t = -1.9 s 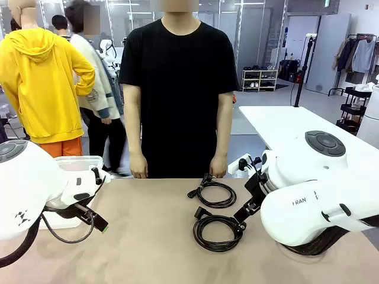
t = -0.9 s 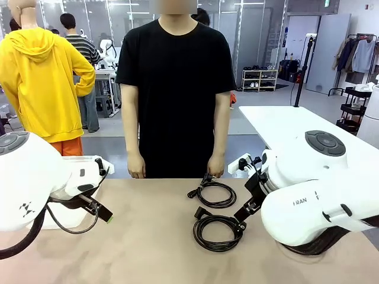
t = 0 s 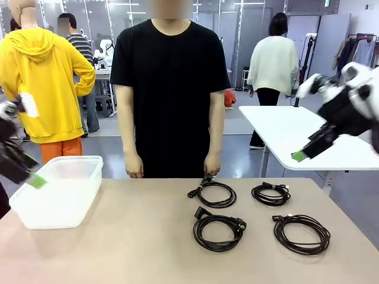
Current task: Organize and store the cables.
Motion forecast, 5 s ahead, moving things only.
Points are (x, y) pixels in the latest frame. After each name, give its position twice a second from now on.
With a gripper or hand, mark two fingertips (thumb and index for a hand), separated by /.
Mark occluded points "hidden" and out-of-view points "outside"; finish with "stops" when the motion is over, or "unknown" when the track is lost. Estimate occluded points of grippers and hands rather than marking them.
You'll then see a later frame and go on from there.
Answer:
black coiled power cord with angled plugs: (219, 231) (219, 231) (219, 231) (219, 231) (222, 220) (229, 193) (237, 166) (222, 142) (236, 133) (259, 129) (269, 125)
hand on the left: (143, 175)/(140, 179) (137, 175)/(134, 179) (134, 176)/(130, 180) (152, 174)/(148, 178) (160, 174)/(157, 177) (154, 174)/(150, 178) (147, 175)/(144, 179) (198, 152)/(197, 159) (239, 146)/(240, 152) (273, 146)/(276, 150) (284, 150)/(289, 151)
hand on the right: (205, 171)/(209, 175) (200, 172)/(204, 176) (219, 163)/(223, 170) (221, 198)/(225, 204) (226, 208)/(229, 214) (234, 179)/(234, 185) (243, 151)/(239, 157) (232, 131)/(226, 134) (243, 124)/(239, 127) (262, 120)/(259, 124) (271, 116)/(268, 120)
robot's left gripper: (43, 185)/(37, 167) (8, 169)/(2, 151) (10, 171)/(4, 152) (10, 171)/(4, 152) (10, 171)/(4, 152) (10, 171)/(4, 152) (10, 171)/(4, 152) (10, 171)/(4, 152) (10, 171)/(4, 152) (10, 171)/(4, 152) (49, 178)/(43, 158)
robot's right gripper: (312, 142)/(298, 158) (351, 140)/(337, 154) stops

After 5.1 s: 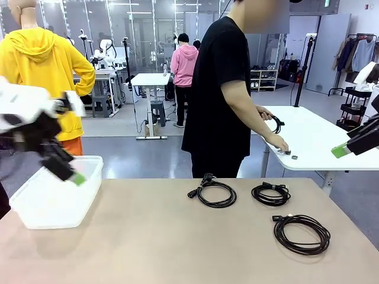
black coiled power cord with angled plugs: (270, 125) (278, 122) (269, 117) (263, 118) (256, 121) (250, 127) (245, 129) (247, 127) (254, 122) (261, 117) (260, 122)
small gray cable strap: (287, 153) (280, 115) (274, 108) (268, 109) (260, 111) (251, 116) (244, 118) (248, 117) (255, 111) (263, 105) (261, 110)
hand on the left: (283, 151)/(288, 151) (278, 113)/(280, 117) (273, 106)/(275, 110) (266, 106)/(268, 110) (258, 108)/(260, 112) (248, 114)/(250, 118) (243, 117)/(245, 121) (247, 115)/(248, 118) (254, 110)/(255, 114) (261, 106)/(263, 110) (259, 109)/(261, 113)
hand on the right: (272, 115)/(268, 119) (277, 111)/(273, 116) (272, 105)/(268, 110) (266, 104)/(262, 110) (259, 105)/(256, 111) (253, 111)/(249, 117) (246, 114)/(242, 119) (250, 113)/(246, 117) (257, 107)/(253, 112) (264, 102)/(261, 107) (264, 107)/(260, 111)
robot's left gripper: (70, 180)/(63, 160) (129, 179)/(116, 162) (130, 178)/(116, 161) (153, 175)/(136, 161) (188, 162)/(169, 151) (207, 166)/(187, 158) (204, 171)/(184, 165) (205, 183)/(185, 179) (207, 188)/(187, 184) (204, 191)/(189, 188) (201, 191)/(193, 189)

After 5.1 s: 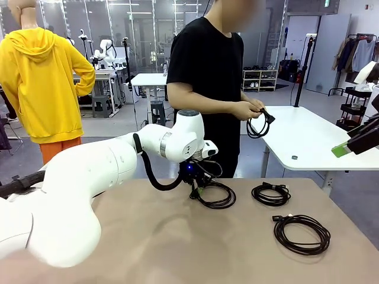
black coiled power cord: (214, 194) (213, 193) (210, 188) (198, 171) (192, 153) (188, 135) (163, 143) (120, 164) (76, 185) (61, 184) (65, 174)
black coiled power cord with angled plugs: (259, 123) (254, 123) (251, 122) (249, 118) (247, 116) (247, 117) (245, 114) (245, 114) (245, 114) stops
hand on the left: (259, 110)/(261, 114) (257, 109)/(259, 115) (260, 106)/(261, 112) (261, 102)/(263, 107) (259, 98)/(261, 102) (258, 99)/(260, 104) (259, 98)/(261, 104) (262, 99)/(262, 105) (261, 104)/(262, 110) (260, 103)/(262, 110) (261, 101)/(263, 107)
hand on the right: (264, 108)/(259, 112) (264, 112)/(260, 116) (264, 111)/(261, 115) (264, 102)/(261, 111) (264, 99)/(261, 108) (264, 97)/(261, 105) (261, 93)/(260, 100) (259, 92)/(260, 98) (257, 95)/(260, 101) (260, 97)/(261, 104) (263, 100)/(263, 107)
robot's left gripper: (200, 191)/(194, 189) (198, 188)/(196, 187) (201, 172)/(199, 171) (196, 153)/(195, 153) (190, 134)/(189, 134) (183, 115)/(181, 115) (159, 120)/(157, 120) (117, 139)/(115, 139) (55, 177)/(52, 177) (57, 155)/(55, 155) (49, 158)/(47, 158)

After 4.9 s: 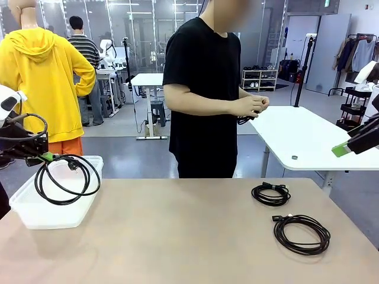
black coiled power cord: (65, 177) (63, 159) (66, 157) (64, 178) (63, 187) (64, 193) stops
black coiled power cord with angled plugs: (248, 115) (249, 113) (253, 111) (258, 111) (255, 123) (253, 131) (238, 147) (229, 174) (220, 200) (215, 205) (209, 205)
small gray cable strap: hidden hidden hidden (262, 109) (259, 124) (254, 132) (240, 150) (233, 179) (225, 209) (220, 215) (215, 216)
hand on the left: (261, 101)/(262, 107) (262, 101)/(263, 108) (264, 106)/(264, 112) (263, 107)/(265, 115) (255, 121)/(257, 128) (243, 127)/(243, 134) (228, 143)/(227, 150) (215, 167)/(219, 171) (202, 190)/(211, 193) (223, 185)/(220, 195) (223, 193)/(227, 200)
hand on the right: (263, 99)/(263, 106) (265, 102)/(264, 109) (268, 103)/(266, 109) (267, 106)/(267, 113) (262, 121)/(263, 127) (262, 130)/(261, 133) (248, 139)/(253, 143) (243, 148)/(247, 152) (239, 157)/(240, 162) (235, 159)/(235, 163) (233, 159)/(234, 164)
robot's left gripper: (50, 157)/(48, 158) (48, 142)/(46, 143) (53, 136)/(51, 137) (49, 165)/(47, 166) (59, 175)/(43, 182) (56, 165)/(32, 176) (58, 164)/(33, 175) (58, 164)/(33, 175) (57, 164)/(33, 175) (56, 147)/(30, 152) (37, 161)/(16, 153)

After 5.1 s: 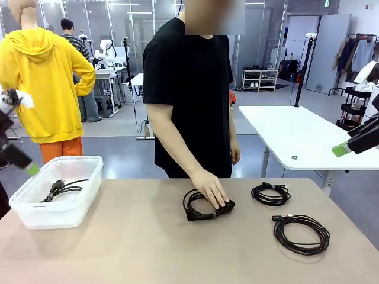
thin black coiled cable: (302, 235) (302, 235) (302, 235) (302, 235) (302, 235) (302, 235) (310, 230) (327, 203) (318, 179) (275, 135) (248, 117)
hand on the left: (221, 196)/(228, 202) (235, 191)/(231, 207) (223, 160)/(220, 165) (188, 178)/(184, 183) (200, 171)/(198, 175) (192, 148)/(190, 151) (192, 144)/(191, 148) (188, 149)/(186, 152) (182, 160)/(180, 164) (189, 165)/(187, 170) (230, 136)/(232, 142)
hand on the right: (233, 159)/(233, 164) (231, 157)/(232, 162) (232, 154)/(233, 159) (243, 160)/(244, 165) (266, 165)/(268, 169) (296, 193)/(300, 199) (296, 207)/(304, 213) (304, 196)/(312, 202) (303, 162)/(308, 169) (279, 117)/(275, 123) (258, 101)/(255, 107)
robot's left gripper: (35, 173)/(18, 161) (30, 185)/(19, 167) (31, 187)/(19, 169) (31, 187)/(19, 169) (31, 187)/(20, 169) (31, 187)/(20, 170) (31, 187)/(20, 170) (34, 188)/(24, 169) (79, 186)/(75, 162) (125, 183)/(121, 159) (154, 189)/(147, 166)
robot's right gripper: (349, 138)/(335, 152) (349, 138)/(335, 152) (349, 138)/(335, 152) (311, 143)/(307, 164) (243, 169)/(247, 194) (237, 179)/(242, 204) (238, 182)/(242, 207) (248, 183)/(251, 209) (293, 184)/(296, 210) (353, 176)/(358, 200) outside

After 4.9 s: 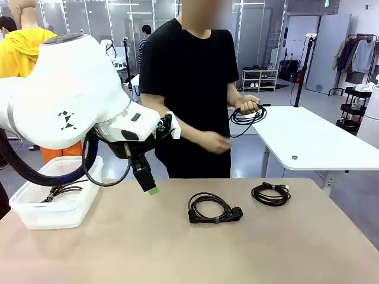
thin black coiled cable: (248, 119) (249, 111) (250, 111) (251, 111) (252, 112) (253, 111) (255, 110) (255, 109) (256, 110) (259, 113) (263, 115)
hand on the left: (228, 142)/(229, 147) (238, 110)/(246, 119) (241, 110)/(248, 118) (244, 110)/(250, 118) (247, 110)/(253, 117) (253, 108)/(258, 115) (259, 105)/(262, 112) (260, 103)/(261, 109) (263, 105)/(262, 111) (268, 113)/(267, 120) (274, 122)/(274, 130)
hand on the right: (258, 101)/(255, 108) (258, 101)/(253, 106) (260, 105)/(255, 111) (262, 109)/(258, 115) (264, 112)/(260, 117) (266, 111)/(262, 115) (269, 109)/(264, 114) (269, 107)/(263, 111) (269, 109)/(264, 114) (270, 112)/(266, 116) (272, 112)/(268, 116)
robot's left gripper: (154, 189)/(147, 166) (151, 186)/(144, 162) (168, 197)/(161, 172) (196, 195)/(190, 170) (225, 201)/(216, 178) (225, 215)/(219, 193) (221, 219)/(216, 198) (220, 221)/(216, 202) (221, 224)/(217, 206) (220, 224)/(217, 212) (218, 221)/(218, 218)

